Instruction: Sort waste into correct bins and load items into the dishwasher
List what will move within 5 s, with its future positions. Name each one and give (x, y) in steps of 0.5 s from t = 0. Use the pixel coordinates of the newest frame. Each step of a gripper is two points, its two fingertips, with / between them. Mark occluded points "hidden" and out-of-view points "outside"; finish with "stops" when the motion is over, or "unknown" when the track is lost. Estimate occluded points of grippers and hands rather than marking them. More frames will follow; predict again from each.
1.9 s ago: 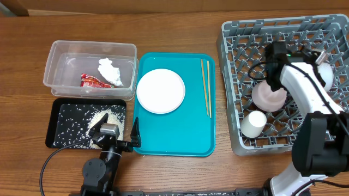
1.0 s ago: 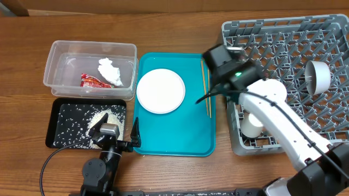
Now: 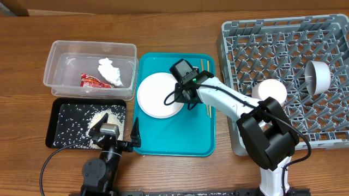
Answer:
white plate: (161, 95) (212, 41) (260, 37) (287, 36) (281, 43) (276, 49) (273, 53) stops
wooden chopstick: (204, 87) (204, 87) (204, 87) (204, 87) (204, 87) (204, 87) (205, 87) (206, 88) (205, 89) (197, 93) (212, 49)
robot's right gripper: (186, 96)/(186, 96) (244, 50)/(245, 50) (312, 41)/(312, 41) (296, 45)/(296, 45) (226, 66)/(246, 63) (194, 86)/(206, 85) (199, 91)/(206, 91) (199, 88)/(207, 87) (201, 85)/(209, 84) (200, 90)/(201, 90) (210, 59)/(210, 59)

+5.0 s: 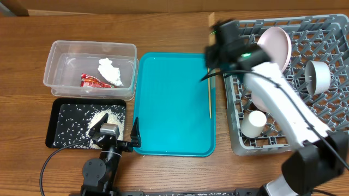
wooden chopstick: (209, 89) (209, 89) (209, 89) (208, 90) (206, 98) (206, 98) (210, 87) (220, 60) (233, 77) hidden hidden
robot's right gripper: (210, 59)/(210, 59) (229, 69)/(238, 67) (194, 81)/(204, 79) (207, 85)/(210, 85) (199, 90)/(199, 90) (201, 76)/(211, 73) (204, 95)/(204, 95) (211, 66)/(211, 66) (236, 64)/(244, 62) (214, 72)/(245, 62) (254, 110)/(291, 95)

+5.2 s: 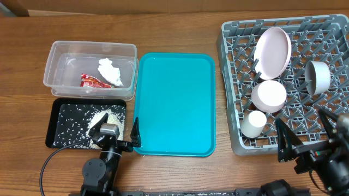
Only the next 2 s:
robot's right gripper: (276, 117)/(318, 107) (253, 115)/(284, 111) (245, 112)/(274, 108) stops

